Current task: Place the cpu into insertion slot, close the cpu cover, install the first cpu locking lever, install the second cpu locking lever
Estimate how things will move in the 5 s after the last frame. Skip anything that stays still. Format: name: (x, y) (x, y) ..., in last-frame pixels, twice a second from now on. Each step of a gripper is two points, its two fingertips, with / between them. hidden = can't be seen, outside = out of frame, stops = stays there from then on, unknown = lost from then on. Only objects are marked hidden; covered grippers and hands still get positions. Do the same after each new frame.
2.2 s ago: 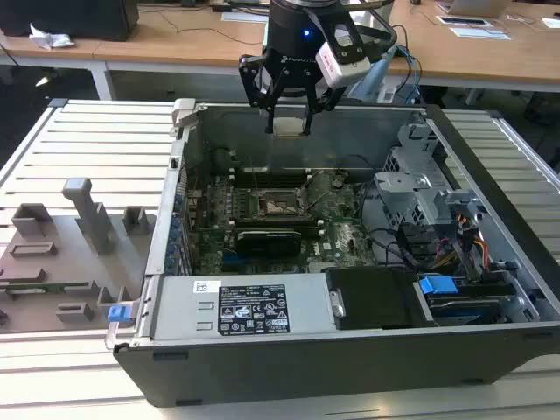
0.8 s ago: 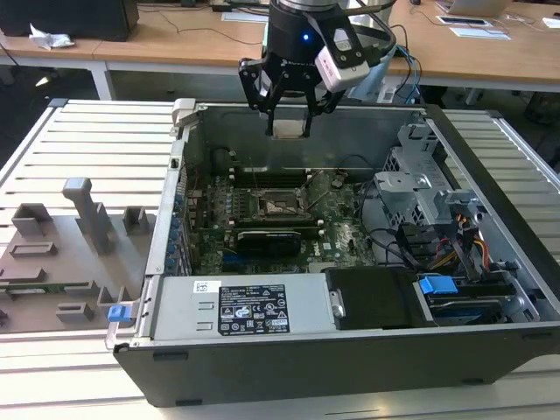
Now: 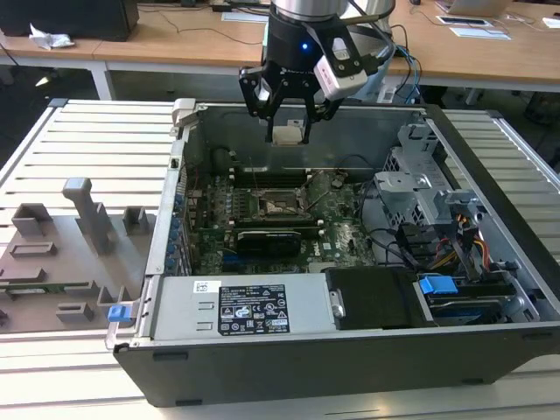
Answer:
silver cpu chip: (287, 136) (287, 137) (286, 139) (286, 141) (286, 142) (286, 144) (286, 146) (285, 148) (285, 149) stops
gripper: (302, 143)/(272, 141) (302, 143)/(272, 142) (301, 145)/(271, 144) (301, 147)/(271, 146) (301, 149)/(271, 148) (301, 150)/(271, 149) (300, 152)/(271, 151) (300, 154)/(271, 153) (300, 155)/(271, 154) stops

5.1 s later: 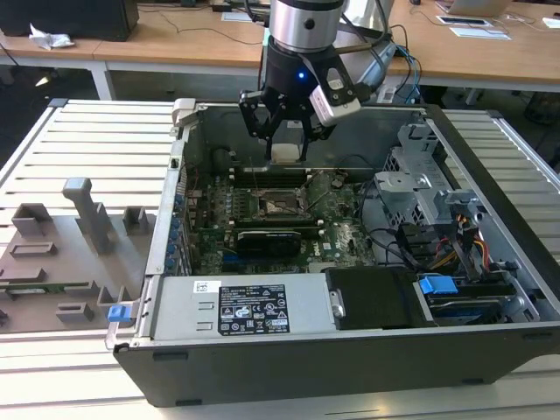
silver cpu chip: (285, 153) (285, 155) (284, 156) (284, 158) (284, 160) (284, 162) (283, 163) (283, 165) (283, 166) stops
gripper: (299, 159)/(271, 158) (299, 161)/(270, 160) (299, 163)/(270, 162) (299, 164)/(270, 164) (298, 167)/(270, 166) (298, 169)/(270, 168) (298, 170)/(270, 169) (298, 171)/(270, 170) (297, 173)/(270, 172) stops

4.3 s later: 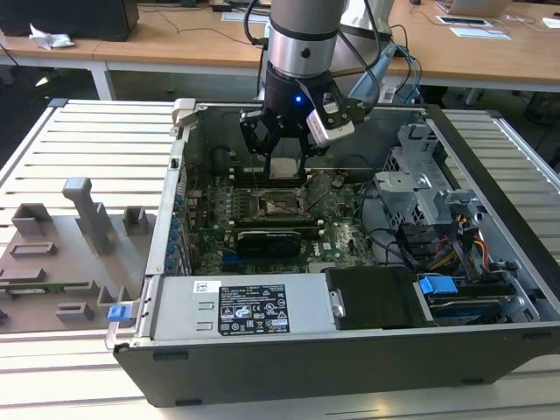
silver cpu chip: (283, 167) (283, 169) (283, 171) (283, 173) (283, 174) (283, 176) (283, 177) stops
gripper: (297, 174)/(270, 173) (297, 176)/(270, 175) (297, 178)/(269, 177) (297, 179)/(269, 178) (297, 181)/(269, 180) (296, 182)/(269, 181) (296, 184)/(269, 183) stops

